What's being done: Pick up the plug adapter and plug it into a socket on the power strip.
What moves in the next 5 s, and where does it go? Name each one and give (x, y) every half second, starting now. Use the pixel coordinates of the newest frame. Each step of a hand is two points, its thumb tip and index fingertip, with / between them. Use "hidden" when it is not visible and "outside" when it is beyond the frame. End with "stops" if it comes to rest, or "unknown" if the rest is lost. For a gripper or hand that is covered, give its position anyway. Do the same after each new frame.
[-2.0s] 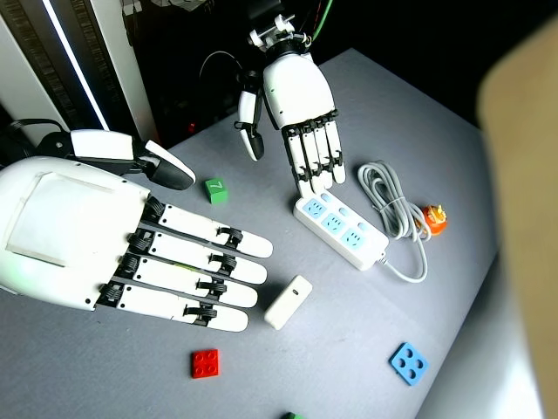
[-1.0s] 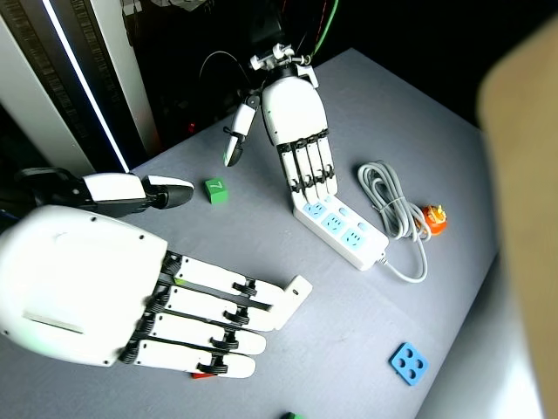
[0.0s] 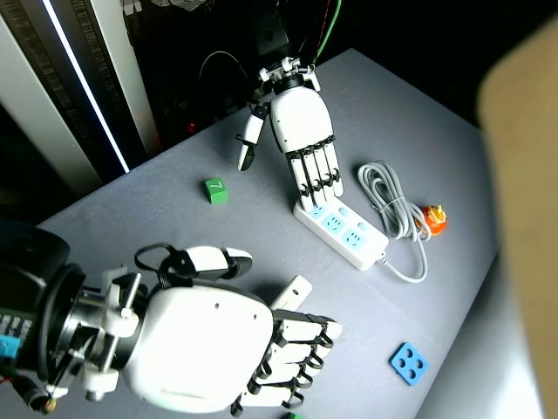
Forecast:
left robot hand: (250, 260)/(340, 331) (268, 274)/(341, 329) (274, 278)/(338, 321) (275, 273)/(338, 312) (278, 273)/(338, 308) (280, 281)/(334, 313) (278, 285)/(330, 310) (276, 289)/(308, 306) (274, 293)/(302, 307) (305, 281)/(335, 296) (344, 269)/(376, 284)

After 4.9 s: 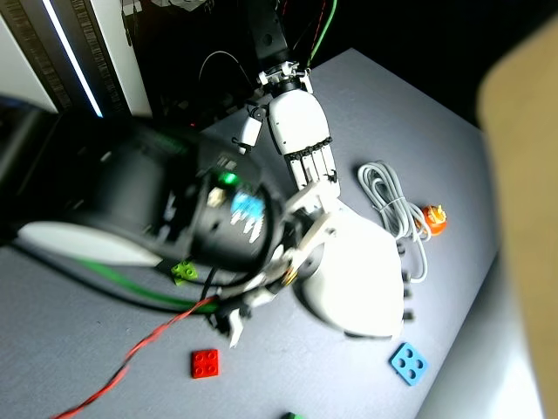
white plug adapter: hidden (384, 286) (403, 237) (390, 233) (374, 231) (366, 234) (359, 237) (360, 237) (362, 232) (359, 236) (359, 237)
left robot hand: (337, 269)/(368, 285) (376, 270)/(410, 283) (392, 221)/(422, 236) (381, 217)/(409, 230) (366, 216)/(392, 230) (358, 219)/(384, 231) (351, 222)/(378, 234) (352, 222)/(378, 234) (354, 217)/(380, 230) (351, 221)/(378, 233) (351, 222)/(377, 234)

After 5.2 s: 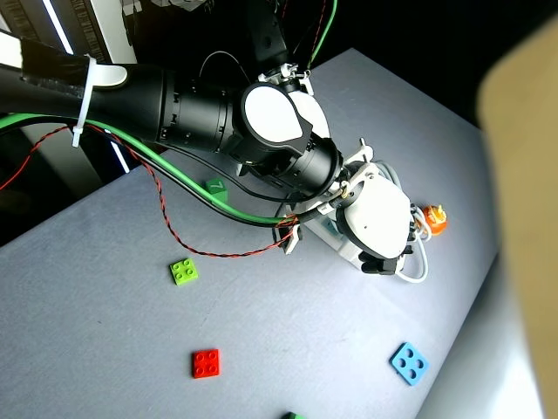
left robot hand: (351, 222)/(378, 234) (352, 222)/(378, 234) (352, 222)/(378, 235) (352, 223)/(378, 235) (352, 223)/(378, 235) (352, 223)/(378, 236) (348, 219)/(384, 233) (344, 205)/(398, 226) (338, 189)/(406, 218) (320, 181)/(387, 210) (303, 172)/(369, 201)
right robot hand: (239, 175)/(309, 210) (239, 176)/(309, 211) (239, 176)/(309, 211) (239, 176)/(310, 211) (239, 176)/(310, 211) (239, 176)/(310, 211) (239, 176)/(309, 211) (238, 176)/(309, 210) (241, 174)/(312, 209) (256, 162)/(329, 201) (270, 151)/(346, 194)

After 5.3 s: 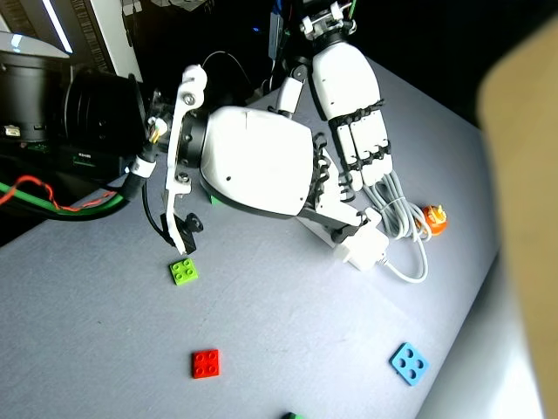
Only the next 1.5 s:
right robot hand: (279, 144)/(357, 189) (288, 133)/(370, 187) (289, 131)/(374, 186) (285, 132)/(367, 187)

